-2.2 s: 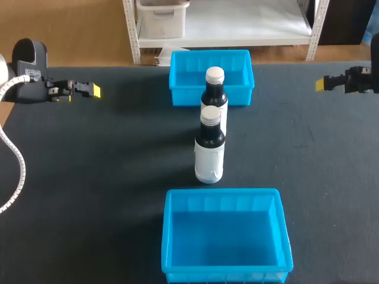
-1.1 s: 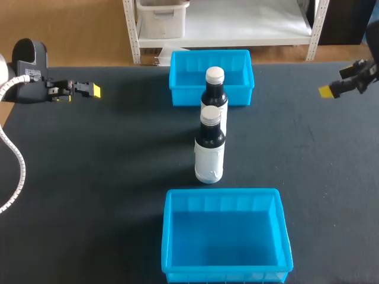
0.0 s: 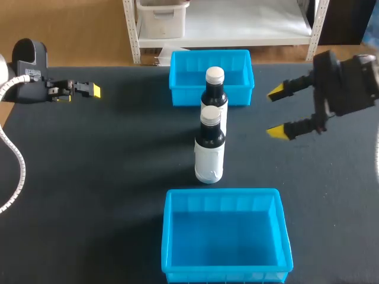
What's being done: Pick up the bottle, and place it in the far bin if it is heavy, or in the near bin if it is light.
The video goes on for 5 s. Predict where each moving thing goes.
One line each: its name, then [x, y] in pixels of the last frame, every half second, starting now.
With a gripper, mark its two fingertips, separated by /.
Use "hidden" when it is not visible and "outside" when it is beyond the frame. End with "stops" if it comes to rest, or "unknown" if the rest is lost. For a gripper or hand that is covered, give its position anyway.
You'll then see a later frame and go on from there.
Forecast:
robot's right gripper: [268, 132]/[268, 99] [236, 145]/[234, 116] [220, 148]/[219, 120] [209, 150]/[208, 123] [206, 148]/[206, 122] [210, 148]/[211, 123] [216, 142]/[218, 117] [220, 138]/[221, 112] [207, 144]/[207, 118] [205, 144]/[205, 120] [204, 140]/[204, 126]

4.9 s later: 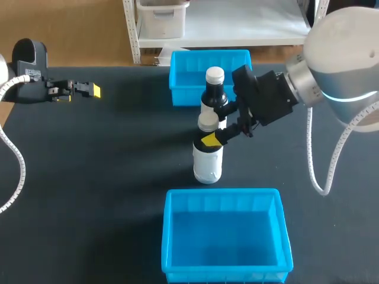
dark bottle with white label: [208, 150] [213, 146] [241, 129] [273, 118] [273, 135] [274, 151] [239, 189] [221, 201] [203, 214] [204, 212] [205, 210]
robot's right gripper: [204, 142]/[204, 125] [206, 135]/[205, 123] [234, 116]/[236, 104] [272, 99]/[275, 87] [286, 101]/[289, 87] [274, 136]/[271, 118] [240, 177]/[233, 157] [207, 198]/[199, 178] [201, 206]/[193, 188] [203, 203]/[195, 185] [202, 203]/[194, 186]

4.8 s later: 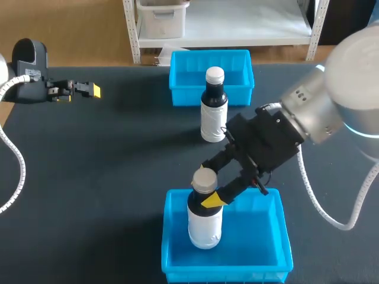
robot's right gripper: [202, 203]/[194, 186] [205, 208]/[193, 183] [218, 203]/[203, 169] [258, 150]/[255, 119] [258, 113]/[260, 86] [243, 100]/[242, 75] [231, 102]/[227, 79] [216, 104]/[214, 81] [211, 105]/[209, 83] [212, 101]/[210, 84] [210, 96]/[209, 86]

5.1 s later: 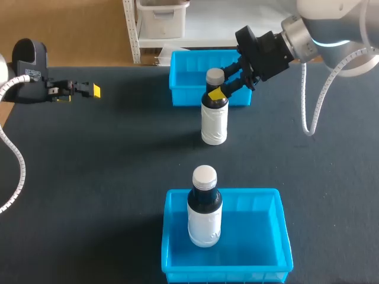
dark bottle with white label: [214, 109] [229, 99] [267, 88] [297, 89] [303, 106] [295, 132] [282, 162] [268, 194] [255, 209] [253, 213] [253, 213]
robot's right gripper: [210, 96]/[209, 86] [224, 86]/[223, 76] [262, 74]/[263, 63] [295, 75]/[294, 63] [305, 95]/[299, 80] [302, 120]/[291, 104] [289, 156]/[272, 141] [276, 185]/[258, 170] [263, 202]/[245, 188] [259, 206]/[241, 193] [265, 208]/[234, 184]

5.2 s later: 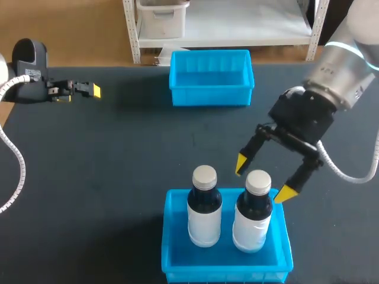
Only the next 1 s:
robot's right gripper: [271, 202]/[237, 176] [294, 156]/[273, 133] [289, 129]/[287, 111]

